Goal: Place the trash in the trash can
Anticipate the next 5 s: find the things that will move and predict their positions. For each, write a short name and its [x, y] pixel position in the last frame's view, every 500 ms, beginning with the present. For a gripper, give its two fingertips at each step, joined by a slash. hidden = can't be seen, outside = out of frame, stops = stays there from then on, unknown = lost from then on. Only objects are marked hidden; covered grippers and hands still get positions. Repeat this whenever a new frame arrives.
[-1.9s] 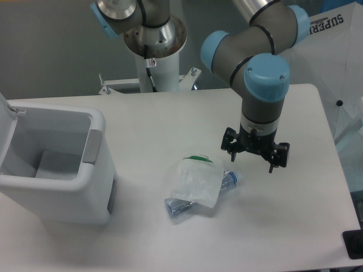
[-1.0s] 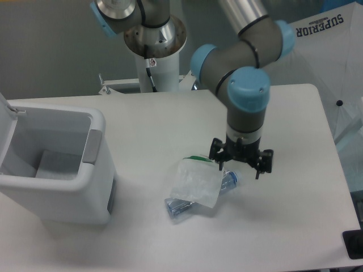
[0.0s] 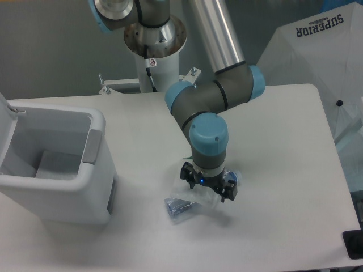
white wrapper with green stripe: [196, 181] [195, 182] [194, 183] [191, 180] [189, 181] [188, 185] [184, 188] [169, 186] [139, 173] [103, 138] [57, 131]
clear plastic bottle: [201, 196] [202, 196] [202, 196] [201, 197] [202, 197] [207, 197] [212, 197] stops
gripper: [221, 199]/[193, 186] [217, 205]/[187, 193] [213, 201]/[184, 189] [205, 198]/[189, 191] [201, 197]/[189, 192] [193, 189]/[193, 189] [187, 189]/[187, 189] [173, 187]/[173, 187] [145, 173]/[145, 173] [105, 127]/[104, 127] [59, 120]/[57, 118]

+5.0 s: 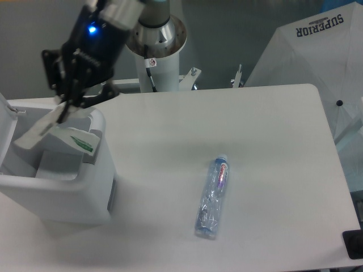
white wrapper with green stripe: [57, 131] [37, 139] [59, 170] stops
clear plastic bottle: [213, 197] [213, 197] [213, 197] [213, 197] [213, 197] [214, 197] [217, 197] [217, 196] [215, 196] [212, 195] [205, 193]
gripper: [59, 120]/[57, 118] [47, 137]/[13, 112] [62, 141]/[20, 112] [174, 187]/[132, 169] [218, 202]/[182, 197] [215, 207]/[183, 204] [213, 211]/[181, 208] [220, 216]/[188, 213] [217, 220]/[187, 217] [216, 221]/[188, 219] [213, 221]/[191, 219]

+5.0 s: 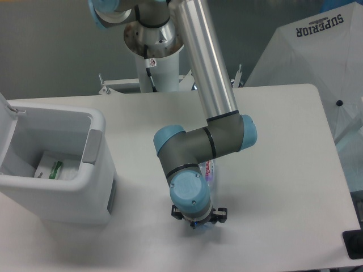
clear plastic bottle: [205, 193] [204, 190] [199, 186] [184, 184] [133, 160] [35, 128] [26, 139] [44, 154] [66, 164] stops
gripper: [213, 221]/[191, 219] [211, 221]/[190, 219] [213, 217]/[188, 216] [196, 214]/[164, 209] [139, 184]/[98, 167] [26, 144]/outside outside [4, 155]/outside [25, 157]/outside [141, 175]/[97, 151] [252, 188]/[208, 181]

